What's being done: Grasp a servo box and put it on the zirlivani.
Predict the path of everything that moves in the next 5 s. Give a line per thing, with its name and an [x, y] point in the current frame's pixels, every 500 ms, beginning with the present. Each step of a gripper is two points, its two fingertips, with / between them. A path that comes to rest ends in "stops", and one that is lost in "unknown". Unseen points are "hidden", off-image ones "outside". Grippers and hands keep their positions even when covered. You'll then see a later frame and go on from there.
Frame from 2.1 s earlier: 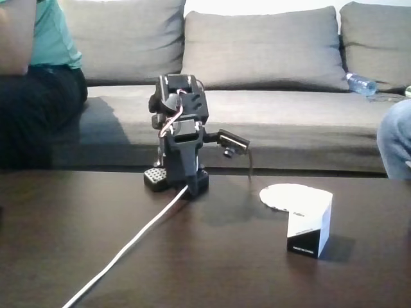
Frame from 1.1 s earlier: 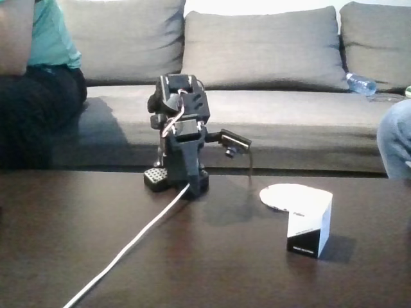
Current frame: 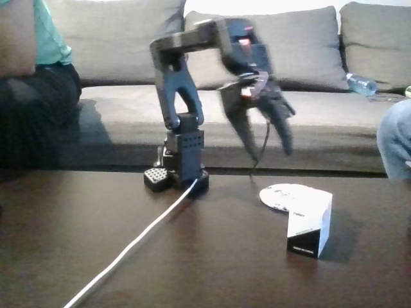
white and black servo box: [310, 223] [310, 223] [310, 223] [310, 223] [310, 223] [308, 222] [304, 220] [302, 205] [309, 175] [287, 155] [287, 161]
gripper: [260, 163]/[287, 158] [269, 148]/[311, 145] [285, 166]/[332, 171] [296, 188]/[344, 197] [295, 189]/[343, 198] [284, 206]/[330, 221] [284, 212]/[324, 227] [293, 210]/[315, 217] [299, 172]/[322, 175] [278, 152]/[298, 154] [270, 154]/[288, 157]

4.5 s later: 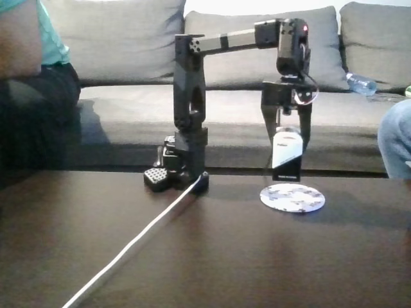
white and black servo box: [287, 155] [287, 161] [287, 166] [298, 165] [300, 164] [299, 164] [299, 177] stops
gripper: [278, 152]/[298, 154] [270, 154]/[288, 157] [274, 162]/[291, 165] [288, 162]/[306, 165] [288, 161]/[307, 164] [287, 161]/[307, 164] [286, 161]/[311, 165] [301, 149]/[327, 150] [248, 144]/[248, 144] [181, 185]/[181, 185] [179, 196]/[179, 196]

